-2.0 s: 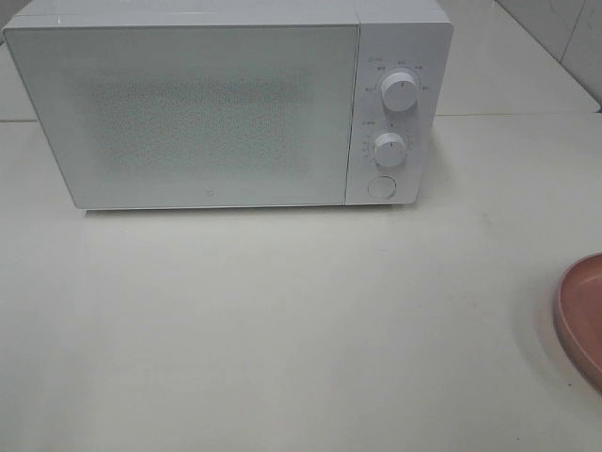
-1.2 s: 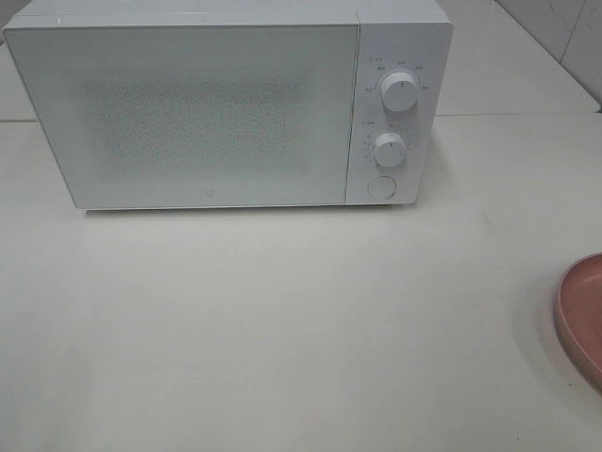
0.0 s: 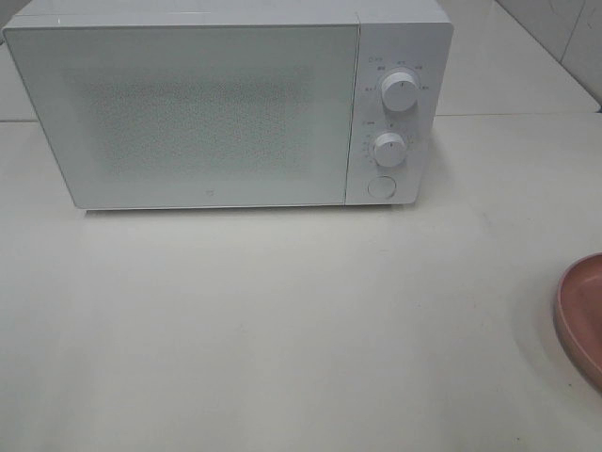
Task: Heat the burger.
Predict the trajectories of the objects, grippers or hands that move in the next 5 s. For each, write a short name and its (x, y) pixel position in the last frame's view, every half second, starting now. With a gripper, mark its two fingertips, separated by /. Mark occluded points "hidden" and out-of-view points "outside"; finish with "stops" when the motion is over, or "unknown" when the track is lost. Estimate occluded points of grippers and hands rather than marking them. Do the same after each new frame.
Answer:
black robot gripper: outside outside (570, 91)/(578, 91) (521, 121)/(529, 121) (473, 150)/(480, 150) (431, 169)/(439, 169) (394, 180)/(402, 180) (385, 181)/(393, 181) (375, 176)/(383, 176) (374, 164)/(382, 165) (389, 177)/(391, 183)

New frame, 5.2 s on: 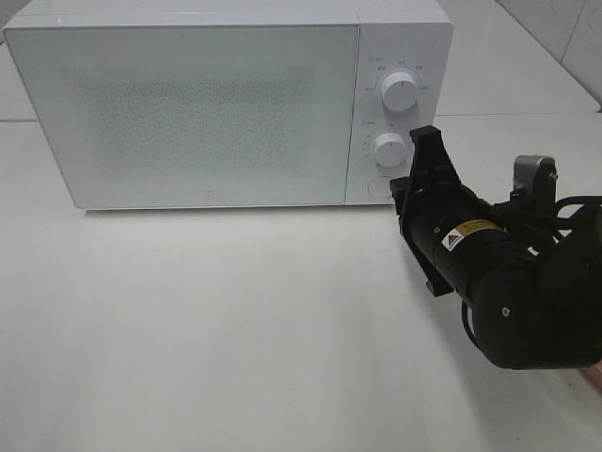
white microwave door: (196, 117) (196, 117) (196, 117) (196, 117) (196, 117) (196, 117) (196, 117) (196, 117) (192, 129) (168, 161) (122, 195)
black robot gripper: (395, 183)/(395, 190) (396, 210)/(397, 218) (395, 209)/(396, 216) (389, 206)/(390, 214) (392, 192)/(393, 199) (383, 182)/(384, 190) (380, 182)/(381, 190) stops

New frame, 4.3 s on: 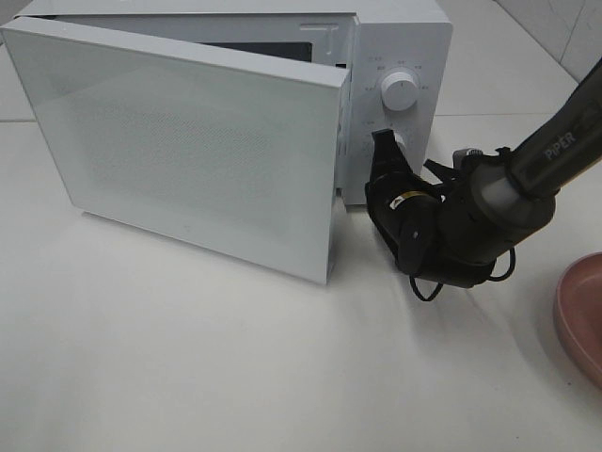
white microwave door: (186, 147) (141, 181) (95, 216) (58, 243) stops
black robot gripper: (375, 186)/(377, 192) (377, 185)/(379, 192) (379, 184)/(381, 191) (382, 193)/(385, 200) (389, 240)/(395, 244) (413, 283)/(426, 282) (491, 308)/(529, 293) (515, 312)/(581, 286) (533, 320)/(597, 294) (528, 350)/(596, 324) (521, 363)/(596, 341)

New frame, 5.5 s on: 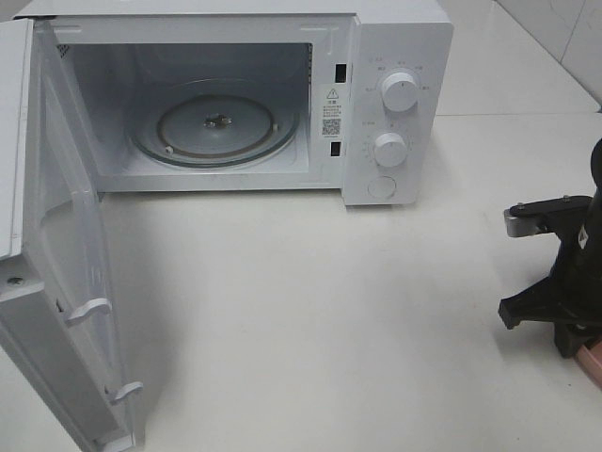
pink plate: (594, 320) (594, 320) (597, 319) hidden hidden hidden hidden (504, 281) (457, 266) (410, 252) (370, 238)
burger: hidden hidden hidden hidden hidden hidden hidden (513, 250) (449, 233) (385, 217) (342, 203)
black robot gripper: (567, 353)/(583, 339) (568, 353)/(583, 339) (573, 348)/(587, 334) (587, 340)/(596, 325) (585, 344)/(596, 329) (568, 354)/(581, 336) (547, 355)/(558, 334) (527, 356)/(534, 331) (488, 336)/(493, 310) (450, 316)/(451, 288) (425, 290)/(424, 264)

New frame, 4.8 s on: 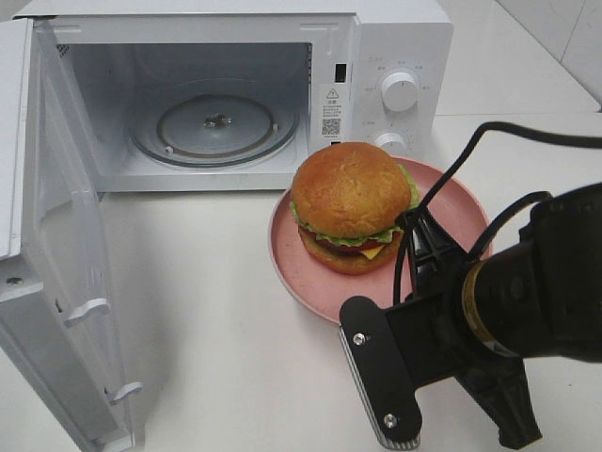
pink plate: (380, 242) (355, 232) (322, 212) (274, 189) (229, 178) (209, 165) (198, 152) (200, 137) (203, 126) (204, 122) (205, 120)
burger: (353, 207) (327, 197) (294, 178) (252, 154) (211, 144) (192, 132) (181, 120) (182, 103) (186, 93) (188, 90) (192, 89)
black robot gripper: (431, 299)/(431, 273) (416, 276)/(413, 250) (383, 245)/(379, 220) (327, 217)/(323, 194) (277, 205)/(274, 183) (251, 188)/(248, 168) (230, 176)/(229, 156) (226, 161)/(225, 142) (227, 151)/(226, 133) (227, 147)/(226, 129) (228, 143)/(227, 127)

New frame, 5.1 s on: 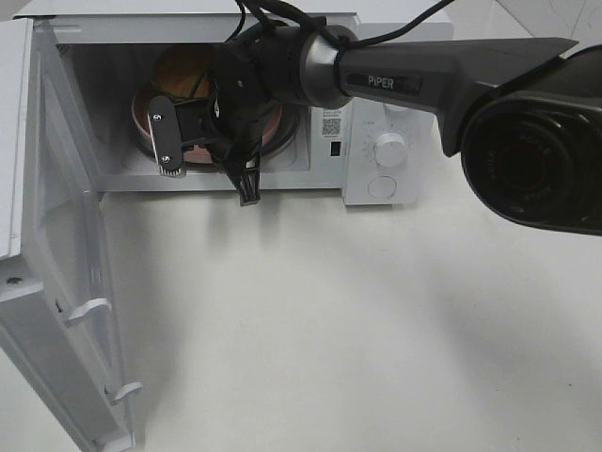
black robot gripper: (229, 143)/(228, 126) (227, 142)/(226, 123) (228, 156)/(226, 105) (232, 175)/(228, 74) (252, 184)/(250, 63) (276, 186)/(307, 56) (349, 196)/(396, 75) (448, 199)/(504, 93) outside outside outside

